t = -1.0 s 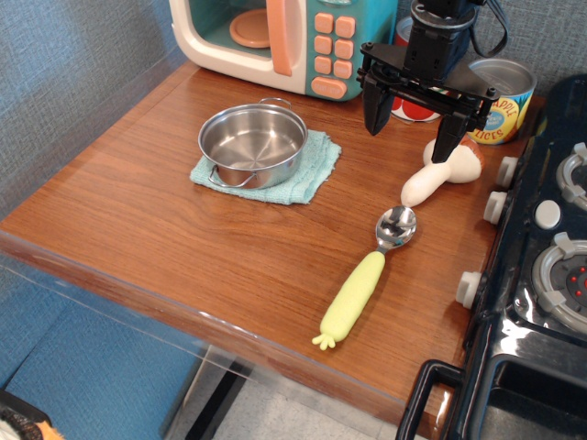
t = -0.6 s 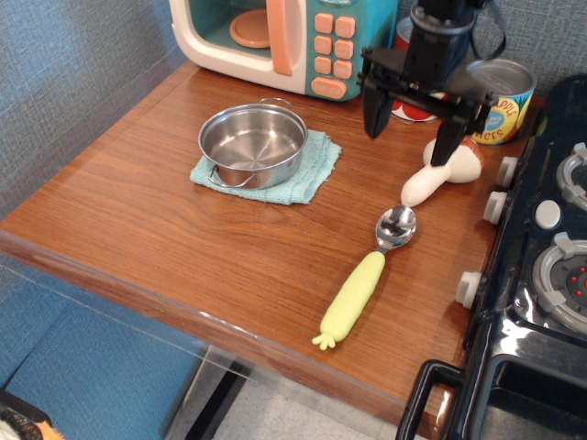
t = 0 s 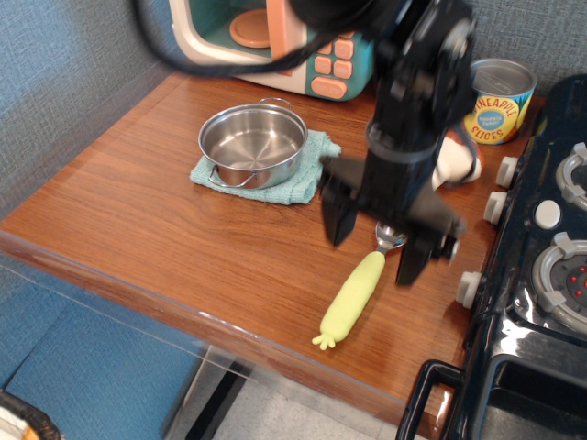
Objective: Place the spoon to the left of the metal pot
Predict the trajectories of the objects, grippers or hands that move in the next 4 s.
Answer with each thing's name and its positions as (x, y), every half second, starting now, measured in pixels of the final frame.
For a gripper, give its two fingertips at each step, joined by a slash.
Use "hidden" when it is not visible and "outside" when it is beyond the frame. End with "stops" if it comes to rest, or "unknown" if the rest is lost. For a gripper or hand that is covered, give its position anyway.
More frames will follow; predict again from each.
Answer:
spoon with yellow-green handle: (364, 277) (365, 279) (380, 292) (364, 294) (284, 218) (197, 174) (137, 148) (138, 148) (150, 147)
black robot gripper: (335, 245)/(404, 284) (327, 299)/(392, 338) (337, 300)/(393, 328) (337, 303)/(375, 324) (259, 228)/(295, 247) (174, 184)/(207, 197) (116, 159)/(146, 169) (104, 157)/(147, 173) (94, 129)/(148, 148)

